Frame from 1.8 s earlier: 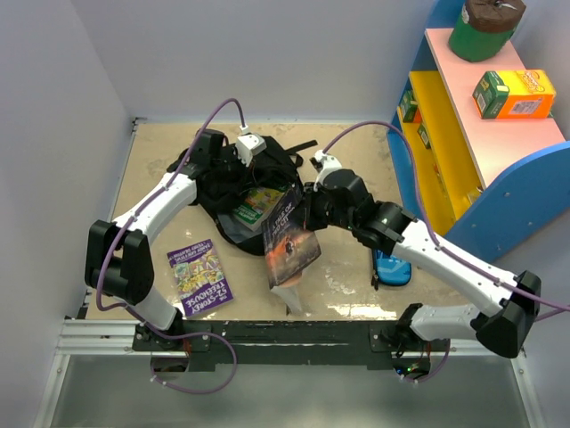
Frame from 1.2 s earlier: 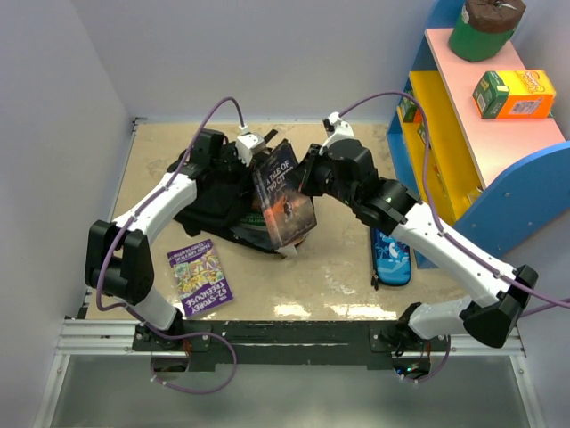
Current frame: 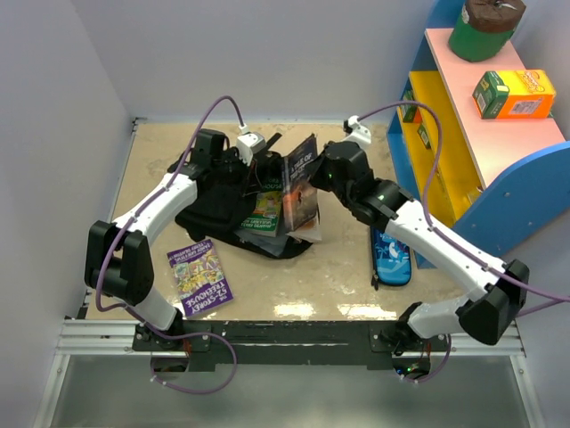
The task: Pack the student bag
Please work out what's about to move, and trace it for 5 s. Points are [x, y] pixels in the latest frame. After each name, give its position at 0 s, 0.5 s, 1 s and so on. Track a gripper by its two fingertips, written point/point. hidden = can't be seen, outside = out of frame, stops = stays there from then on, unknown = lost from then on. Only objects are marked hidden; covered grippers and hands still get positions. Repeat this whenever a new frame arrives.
dark Tale of Two Cities book: [301, 186] [277, 213] [265, 218] [261, 218] [260, 221] [258, 224] [256, 223] [254, 223] [235, 209] stops
green book: [264, 207] [253, 212] hidden hidden hidden hidden hidden hidden hidden hidden hidden
robot's left gripper: [261, 187]/[262, 187] [259, 187]/[260, 187] [262, 190]/[262, 190] [256, 188]/[256, 188] [242, 174]/[243, 174] [254, 185]/[254, 185] [253, 196]/[253, 197] stops
robot's right gripper: [308, 166]/[308, 166] [286, 195]/[286, 195] [281, 208]/[281, 208] [276, 205]/[276, 205] [279, 210]/[279, 210] [274, 211]/[274, 211] [277, 211]/[290, 214] [266, 237]/[277, 238] [249, 220]/[250, 220] [255, 207]/[263, 208] [244, 237]/[244, 237]

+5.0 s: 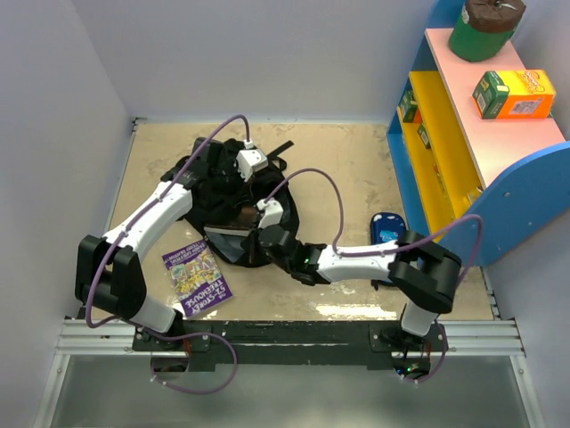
dark Tale of Two Cities book: [234, 204] [233, 202] [237, 196] [242, 192] [245, 192] stops
purple Treehouse book: [197, 277] [197, 277] [197, 277] [197, 277] [197, 277] [203, 277] [215, 277] [221, 278] [222, 276] [222, 271] [232, 264]
robot's right gripper: [243, 242]/[243, 242] [241, 228]/[241, 228] [245, 216]/[249, 215] [214, 273]/[232, 259] [200, 299]/[219, 275] [172, 292]/[191, 267] [204, 287]/[221, 269] [239, 290]/[259, 272] [227, 309]/[244, 283] [221, 299]/[233, 282] [233, 283]/[233, 282]

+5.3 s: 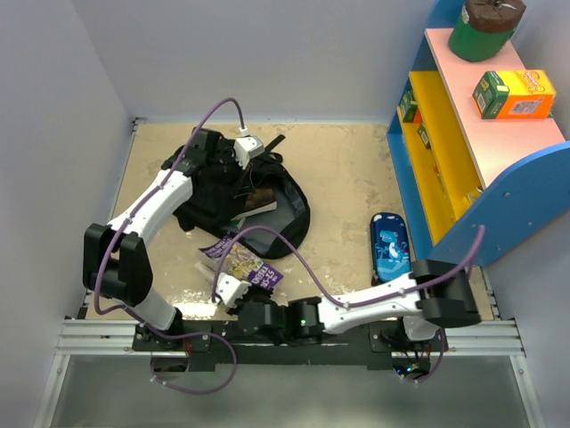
purple Treehouse book: [240, 264] [269, 200] [276, 195] [273, 220] [265, 216] [253, 205] [250, 209] [239, 202] [235, 197] stops
robot's right gripper: [239, 280]/[239, 279] [265, 219]/[266, 218] [269, 217]/[269, 217] [267, 239]/[267, 238] [252, 233]/[252, 233] [233, 211]/[249, 198] [274, 219]/[274, 219] [269, 222]/[269, 222] [267, 204]/[296, 201] [353, 219]/[381, 230] [374, 237]/[401, 244]

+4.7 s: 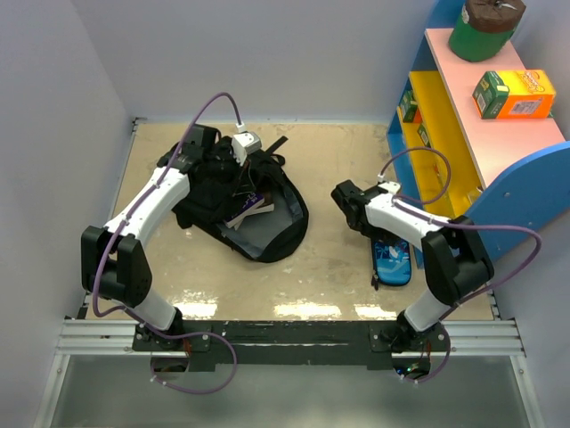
dark Tale of Two Cities book: [248, 191] [248, 191] [248, 191] [248, 191] [248, 191] [248, 191] [248, 191] [248, 193] [244, 197] [240, 200] [240, 202]
blue pencil case: [390, 250] [388, 250] [327, 239] [326, 239] [324, 239] [314, 235] [303, 230] [294, 206] [276, 233] [264, 217] [269, 221]
robot's right gripper: [371, 229]/[398, 240] [366, 237]/[392, 242] [310, 221]/[339, 224] [319, 228]/[348, 231] [316, 234]/[339, 240] [310, 238]/[324, 243] [287, 237]/[300, 240] [284, 216]/[292, 217] [265, 246]/[274, 247] [255, 214]/[266, 215] [262, 212]/[286, 215]

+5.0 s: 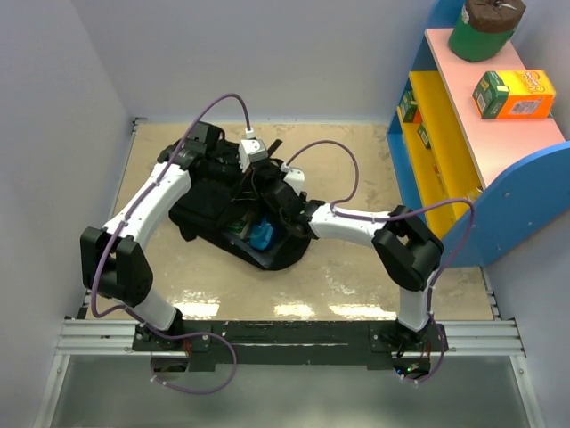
black backpack: [239, 206] [241, 210] [242, 210] [243, 210] [246, 214] [250, 224] [255, 232] [259, 239] stops
blue pencil case: [268, 220] [281, 226] [282, 227] [282, 228] [281, 232] [282, 251] [283, 262] [283, 271] stops
robot's left gripper: [259, 196]/[259, 196] [262, 199]/[262, 199] [262, 200]/[262, 200] [262, 202]/[262, 203] [262, 201]/[262, 201] [270, 252]/[269, 261] [273, 212]/[271, 243] [289, 199]/[290, 225] [307, 193]/[299, 218] [304, 203]/[299, 215] [302, 208]/[302, 209]
robot's right gripper: [261, 211]/[285, 214] [300, 212]/[322, 216] [310, 224]/[327, 227] [310, 216]/[310, 216] [309, 217]/[309, 217] [308, 239]/[314, 239] [317, 204]/[333, 205] [316, 215]/[328, 214] [317, 216]/[325, 216] [319, 212]/[327, 212] [317, 211]/[326, 210]

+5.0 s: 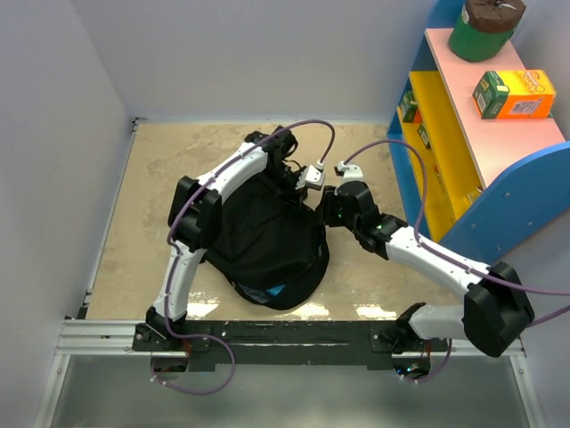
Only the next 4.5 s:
blue pencil case: [283, 271] [282, 280] [281, 281] [281, 284] [281, 285] [281, 285] [281, 285] [281, 285] [284, 284] [288, 279]
robot's left gripper: [302, 208]/[302, 208] [302, 210]/[301, 211] [301, 210]/[301, 210] [300, 214]/[300, 215] [299, 214]/[299, 214] [307, 199]/[299, 226] [311, 253]/[295, 283] [312, 263]/[308, 294] [301, 257]/[302, 291] [291, 243]/[291, 243]
robot's right gripper: [317, 209]/[326, 209] [315, 201]/[325, 200] [307, 211]/[312, 210] [313, 213]/[313, 213] [334, 227]/[334, 227] [307, 221]/[320, 220] [316, 232]/[323, 232] [324, 235]/[330, 235] stops

